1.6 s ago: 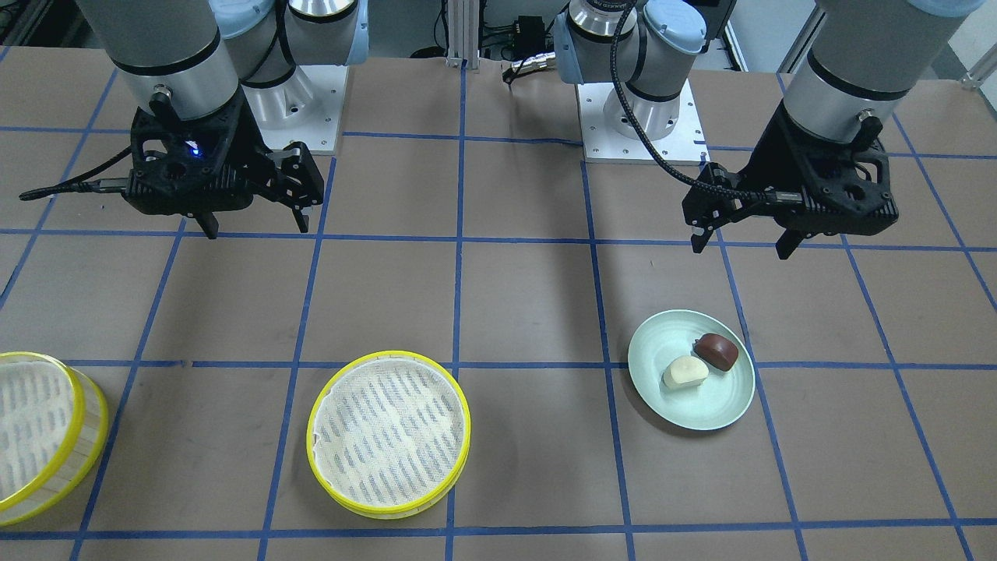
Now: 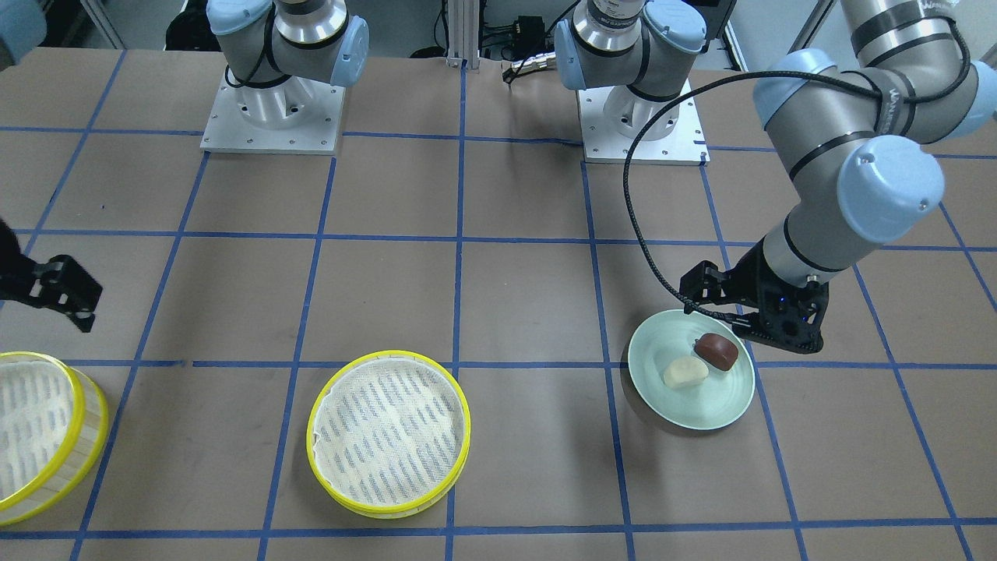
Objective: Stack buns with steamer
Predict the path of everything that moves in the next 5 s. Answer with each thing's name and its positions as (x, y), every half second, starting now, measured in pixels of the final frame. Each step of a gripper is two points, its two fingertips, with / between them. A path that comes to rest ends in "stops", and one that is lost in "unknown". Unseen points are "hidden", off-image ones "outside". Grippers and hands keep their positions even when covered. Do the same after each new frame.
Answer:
white bun: (684, 372) (684, 372) (684, 372) (685, 380) (688, 396) (671, 412) (565, 421) (459, 431) (442, 430) (438, 429) hidden
yellow-rimmed steamer tray: (14, 436) (14, 436) (14, 436) (15, 433) (17, 424) (18, 416) (16, 407) (14, 398) (42, 389) (105, 389) (202, 396)
robot's left gripper: (751, 327)/(689, 311) (739, 373)/(685, 344) (723, 390)/(679, 361) (701, 383)/(691, 377) (714, 391)/(708, 389) (675, 401)/(671, 402) (547, 413)/(543, 414) (460, 424)/(456, 426) (440, 420)/(435, 422) (453, 405)/(414, 429) (535, 395)/(486, 425)
robot's right gripper: (89, 326)/(0, 326) outside outside outside outside outside outside outside outside outside (95, 371)/(87, 371)

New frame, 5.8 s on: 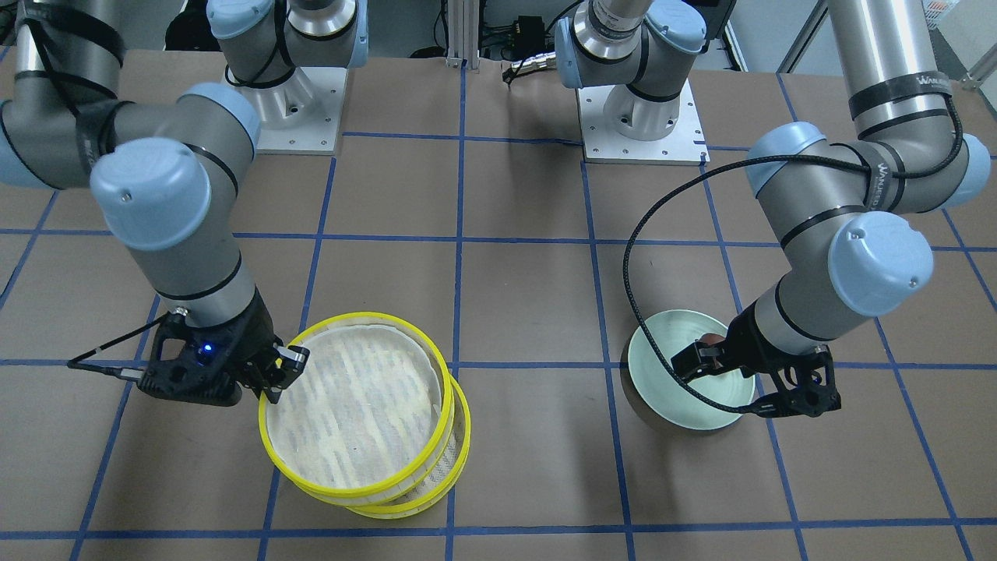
brown bun: (717, 351) (717, 351) (717, 351) hidden hidden (751, 372) (715, 382) (675, 393) (609, 399) (528, 402) (447, 405)
yellow-rimmed steamer tray: (358, 408) (371, 411) (384, 414) stops
robot's left gripper: (740, 373)/(682, 380) (739, 355)/(683, 345) (744, 358)/(692, 340) (731, 362)/(707, 352) (740, 367)/(734, 365) (754, 373)/(748, 373) (759, 382)/(754, 383) (711, 388)/(706, 390) (593, 414)/(590, 418) (467, 406)/(465, 410) (438, 405)/(436, 410)
robot's right gripper: (277, 394)/(270, 393) (324, 402)/(317, 401) (316, 404)/(309, 404) (304, 407)/(298, 407) (305, 408)/(299, 407) (306, 407)/(299, 407) (317, 408)/(285, 404) (324, 390)/(256, 383) (289, 268)/(213, 261) (282, 164)/(201, 158) (275, 139)/(190, 131)

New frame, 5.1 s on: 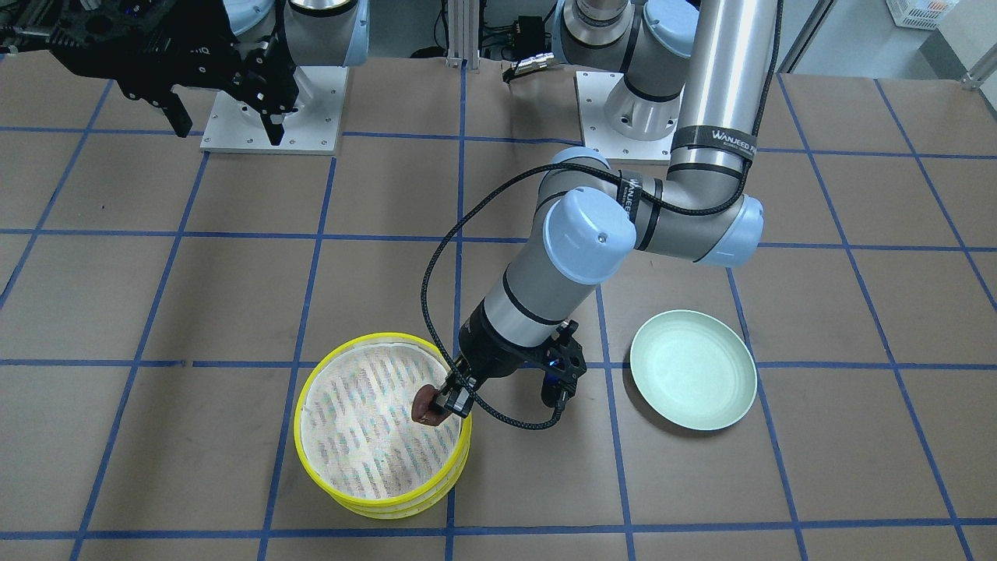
robot's left gripper: (439, 405)/(437, 411) (447, 392)/(435, 423) (494, 381)/(469, 432) (655, 360)/(601, 384) (753, 288)/(684, 301) (749, 227)/(678, 238) (748, 221)/(677, 228) (752, 223)/(680, 228) (745, 223)/(675, 229) stops
robot's right gripper: (275, 143)/(191, 135) (279, 163)/(195, 155) (279, 184)/(196, 177) (281, 193)/(198, 186) (281, 195)/(199, 187) (282, 195)/(200, 188) (282, 196)/(200, 189) (282, 197)/(201, 189) (282, 199)/(200, 192) (285, 201)/(203, 196) (283, 207)/(200, 204)

